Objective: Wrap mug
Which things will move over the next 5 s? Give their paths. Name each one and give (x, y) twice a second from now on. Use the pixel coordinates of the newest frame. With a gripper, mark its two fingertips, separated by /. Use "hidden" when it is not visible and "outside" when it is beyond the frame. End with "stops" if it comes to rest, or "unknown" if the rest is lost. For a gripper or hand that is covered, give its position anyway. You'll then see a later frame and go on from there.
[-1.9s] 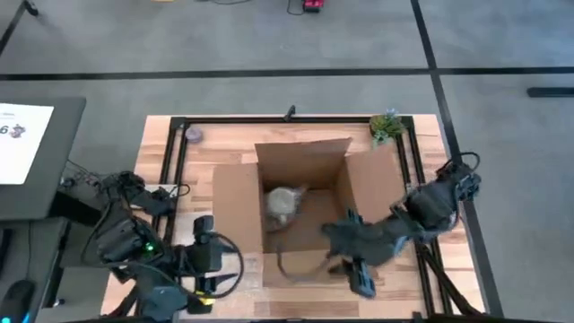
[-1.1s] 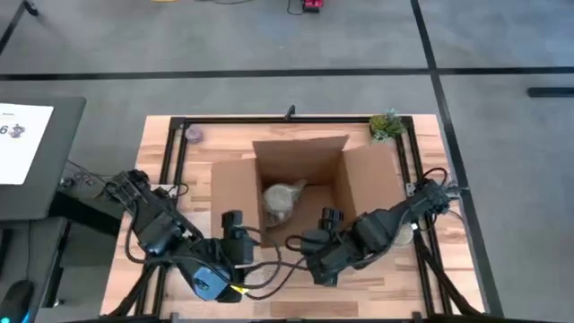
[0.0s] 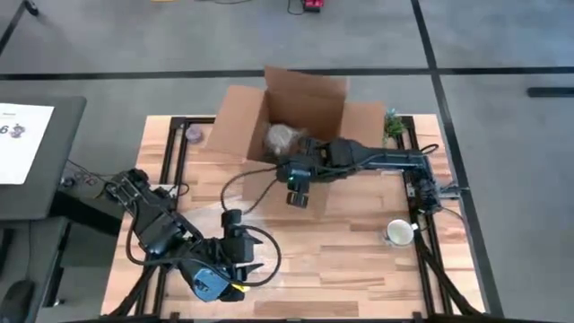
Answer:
white patterned mug: (400, 233) (400, 233) (400, 233) (395, 238) (382, 250) (369, 261) (363, 296) (364, 308) (362, 309) (358, 311) (351, 311)
bubble wrap sheet: (224, 254) (224, 254) (224, 254) (224, 254) (224, 254) (224, 254) (226, 254) (236, 255) (248, 261) stops
left gripper: (264, 265)/(263, 242) (263, 265)/(262, 242) (261, 274)/(261, 251) (254, 282)/(254, 261) (241, 291)/(240, 273) (228, 299)/(226, 285) (237, 285)/(233, 276) (250, 271)/(246, 266) (244, 253)/(242, 249) (237, 235)/(234, 231) (233, 226)/(230, 222)
right gripper: (277, 174)/(281, 161) (307, 190)/(306, 158) (359, 228)/(355, 206) (386, 253)/(380, 239) (375, 258)/(369, 247) (363, 262)/(358, 256) (361, 297)/(357, 291) (364, 309)/(361, 303) (364, 310)/(361, 304) (362, 311)/(359, 305) (355, 311)/(352, 305)

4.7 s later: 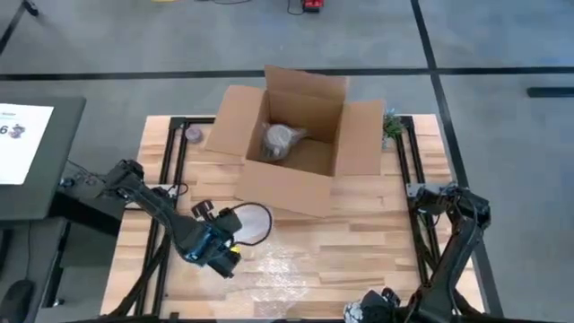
white patterned mug: (357, 312) (347, 311) (336, 310) (317, 297) (297, 284) hidden hidden hidden hidden hidden hidden
bubble wrap sheet: (250, 260) (248, 260) (247, 260) (246, 259) (246, 257) (259, 259) (272, 260) (285, 262) (285, 261) (286, 259) (289, 258)
left gripper: (235, 228)/(232, 224) (231, 225)/(228, 221) (227, 222)/(224, 218) (232, 262)/(229, 258) (238, 302)/(234, 298) (246, 304)/(243, 299) (255, 305)/(253, 300) (264, 306)/(262, 301) (267, 296)/(265, 291) (266, 291)/(264, 287) (267, 290)/(264, 286)
right gripper: (361, 311)/(358, 306) (351, 310)/(348, 305) (342, 310)/(339, 304) (319, 297)/(317, 292) (297, 285)/(294, 280) (312, 289)/(309, 284) (326, 292)/(324, 287) (341, 296)/(339, 291) (342, 294)/(340, 288) (348, 295)/(346, 289) (349, 296)/(347, 290)

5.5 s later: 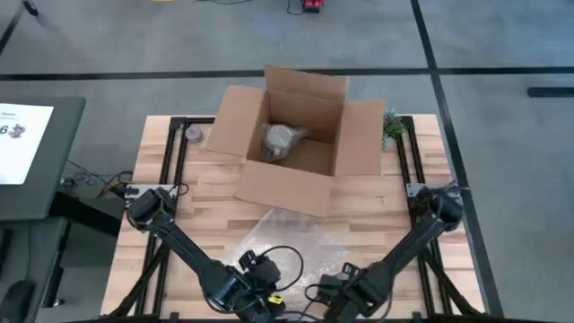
white patterned mug: hidden (380, 255) hidden (375, 266) hidden (364, 262) (366, 259) (356, 261) (346, 263) (328, 268) (305, 272)
bubble wrap sheet: (291, 257) (300, 256) (297, 256) (297, 255) (298, 257) (302, 259) (297, 260) (290, 261) (283, 261) stops
left gripper: (268, 289)/(265, 284) (248, 281)/(245, 278) (225, 294)/(222, 290) (221, 297)/(218, 293) (224, 296)/(221, 292) (226, 297)/(223, 292) (218, 300)/(215, 294) (217, 301)/(213, 292) (216, 303)/(211, 290) (213, 306)/(208, 290) (209, 312)/(203, 294)
right gripper: (328, 299)/(326, 293) (364, 267)/(362, 262) (351, 280)/(348, 275) (361, 274)/(359, 268) (353, 274)/(350, 269) (355, 269)/(352, 264) (357, 267)/(354, 262) (348, 268)/(345, 263) (339, 269)/(336, 264) (322, 272)/(318, 267) (300, 272)/(296, 268)

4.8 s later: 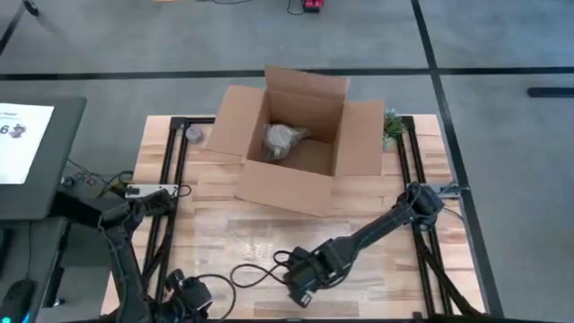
white patterned mug: (310, 275) (298, 266) (296, 265) (294, 264) (292, 264) (292, 264) (292, 264) (292, 264) (289, 259) (281, 254) (275, 251)
left gripper: (211, 310)/(205, 293) (205, 317)/(201, 296) (208, 316)/(202, 297) (211, 315)/(202, 299) (213, 315)/(203, 302) (214, 321)/(206, 311) (216, 320)/(209, 310) (219, 319)/(212, 309) (214, 319)/(205, 305) (214, 316)/(203, 300) (214, 316)/(203, 300)
right gripper: (304, 275)/(300, 271) (293, 267)/(290, 263) (292, 275)/(287, 266) (290, 282)/(285, 270) (293, 289)/(288, 272) (309, 289)/(309, 268) (298, 280)/(295, 260) (287, 271)/(281, 251) (279, 266)/(278, 252) (276, 258)/(275, 251) (274, 258)/(273, 247)

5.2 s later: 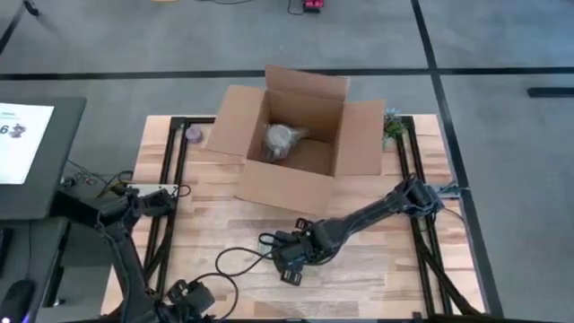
bubble wrap sheet: (278, 262) (278, 262) (280, 262) (282, 261) (282, 260) (282, 260) (282, 260) (269, 259) (254, 258) stops
left gripper: (214, 316)/(203, 300) (226, 300)/(213, 283) (230, 298)/(222, 289) (225, 299)/(221, 294) (217, 297)/(213, 292) (209, 293)/(205, 287) (201, 289)/(197, 283) (198, 287)/(195, 281) stops
right gripper: (274, 257)/(273, 246) (314, 297)/(311, 281) (334, 296)/(333, 286) (345, 280)/(344, 274) (352, 271)/(350, 266) (354, 266)/(353, 261) (357, 262)/(355, 257) (324, 257)/(323, 252) (282, 251)/(281, 248) (256, 257)/(256, 254) (252, 264)/(253, 258)

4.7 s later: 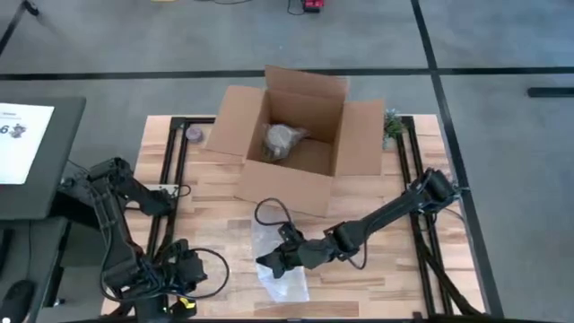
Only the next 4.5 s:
right gripper: (256, 261)/(256, 258) (249, 266)/(251, 258) (258, 271)/(261, 258) (267, 269)/(260, 249) (268, 266)/(259, 245) (268, 263)/(259, 243) (268, 259)/(259, 240) (264, 261)/(255, 244) (266, 252)/(257, 235) (263, 258)/(254, 241)

